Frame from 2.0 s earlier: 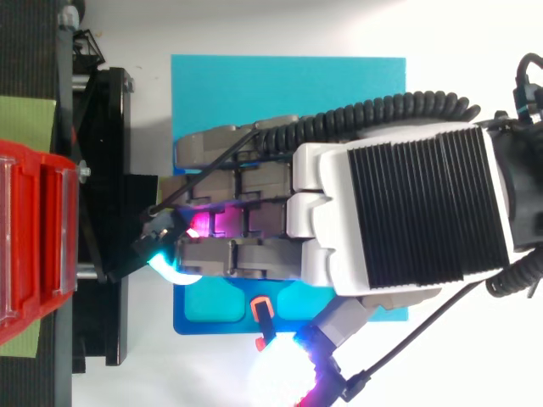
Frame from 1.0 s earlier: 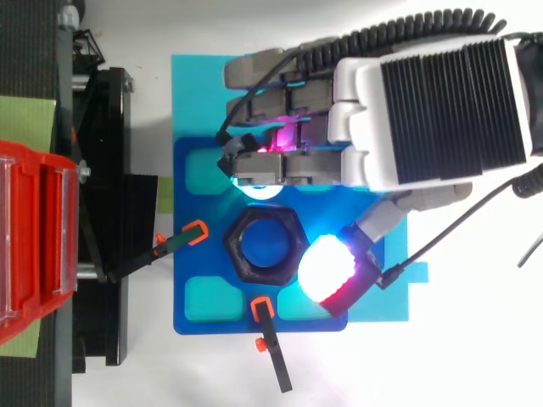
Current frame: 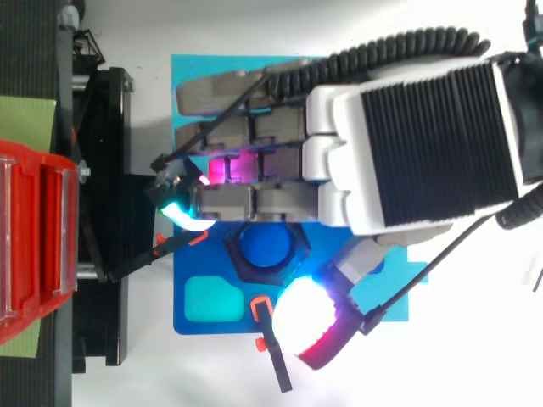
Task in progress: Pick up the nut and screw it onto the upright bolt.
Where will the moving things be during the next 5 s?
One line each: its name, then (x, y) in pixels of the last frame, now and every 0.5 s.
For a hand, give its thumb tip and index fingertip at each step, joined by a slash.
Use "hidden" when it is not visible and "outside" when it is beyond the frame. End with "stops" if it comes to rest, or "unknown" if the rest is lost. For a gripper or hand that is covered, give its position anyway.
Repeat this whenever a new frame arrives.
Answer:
five-fingered robot hand: (296, 319)/(188, 213) (297, 337)/(203, 238) (310, 289)/(231, 199) (320, 248)/(257, 163) (302, 298)/(220, 199) (291, 330)/(201, 223) (307, 291)/(249, 198) (322, 252)/(297, 174) (322, 255)/(255, 154) (295, 316)/(199, 212) (295, 319)/(198, 217)

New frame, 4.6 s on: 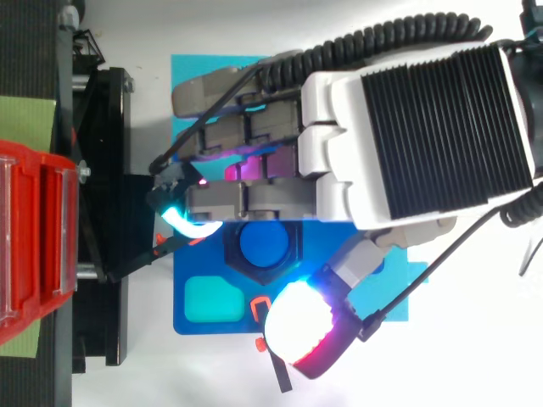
five-fingered robot hand: (289, 326)/(191, 220) (296, 317)/(200, 217) (301, 308)/(209, 213) (302, 300)/(223, 205) (314, 273)/(260, 181) (310, 282)/(209, 178) (311, 315)/(204, 219) (314, 307)/(216, 213) (316, 298)/(228, 207) (323, 278)/(256, 191) (324, 265)/(227, 172)

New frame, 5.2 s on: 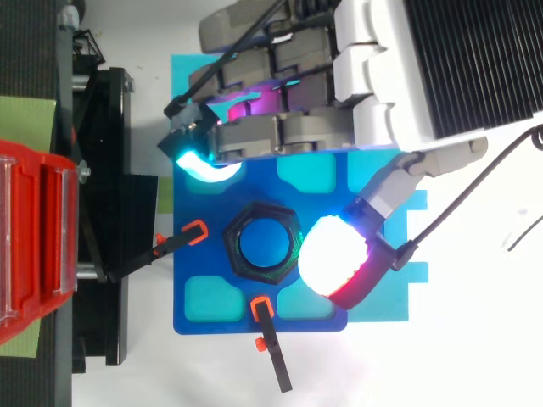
five-fingered robot hand: (324, 260)/(209, 165) (300, 321)/(173, 220) (300, 328)/(193, 238) (302, 324)/(203, 235) (304, 319)/(212, 230) (305, 310)/(221, 221) (307, 298)/(231, 209) (317, 247)/(252, 163) (325, 235)/(235, 141) (312, 278)/(211, 184) (311, 306)/(208, 218)

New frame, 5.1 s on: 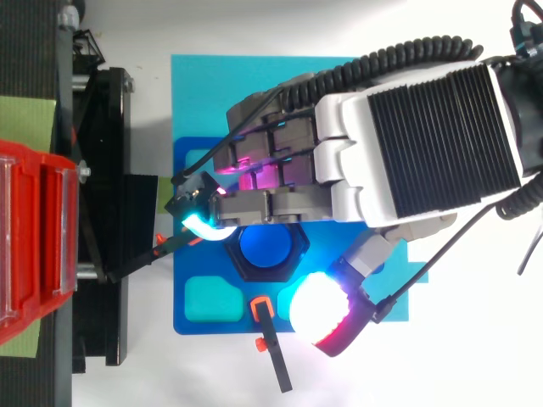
five-fingered robot hand: (311, 310)/(209, 224) (316, 295)/(229, 208) (323, 253)/(264, 178) (324, 253)/(250, 176) (324, 264)/(224, 181) (323, 274)/(199, 186) (325, 279)/(200, 192) (327, 283)/(209, 198) (328, 287)/(218, 204) (329, 274)/(247, 189) (329, 250)/(274, 176)

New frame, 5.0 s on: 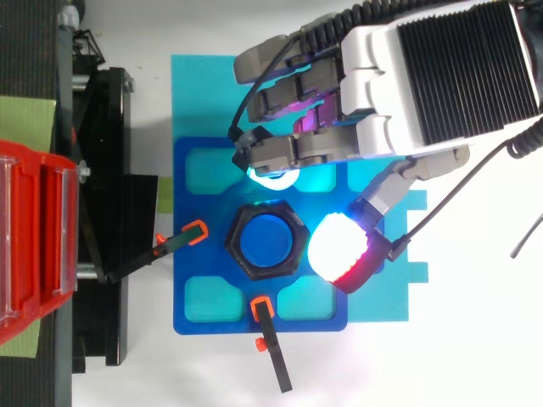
five-fingered robot hand: (329, 250)/(274, 176) (336, 248)/(238, 163) (323, 267)/(228, 183) (309, 287)/(219, 204) (298, 300)/(210, 217) (296, 286)/(201, 198) (295, 271)/(192, 179) (290, 281)/(186, 187) (284, 320)/(188, 228) (283, 327)/(201, 237) (288, 292)/(224, 204)

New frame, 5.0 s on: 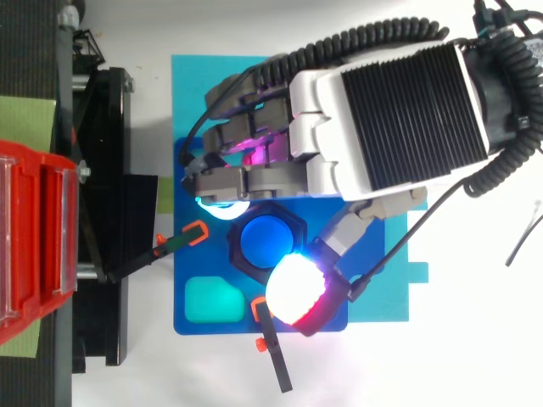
five-fingered robot hand: (288, 292)/(224, 204) (299, 267)/(229, 180) (298, 269)/(211, 181) (286, 305)/(181, 215) (286, 312)/(196, 226) (292, 293)/(222, 209) (310, 249)/(245, 177) (304, 261)/(198, 175) (303, 286)/(179, 200) (304, 315)/(168, 232) (305, 312)/(176, 231)

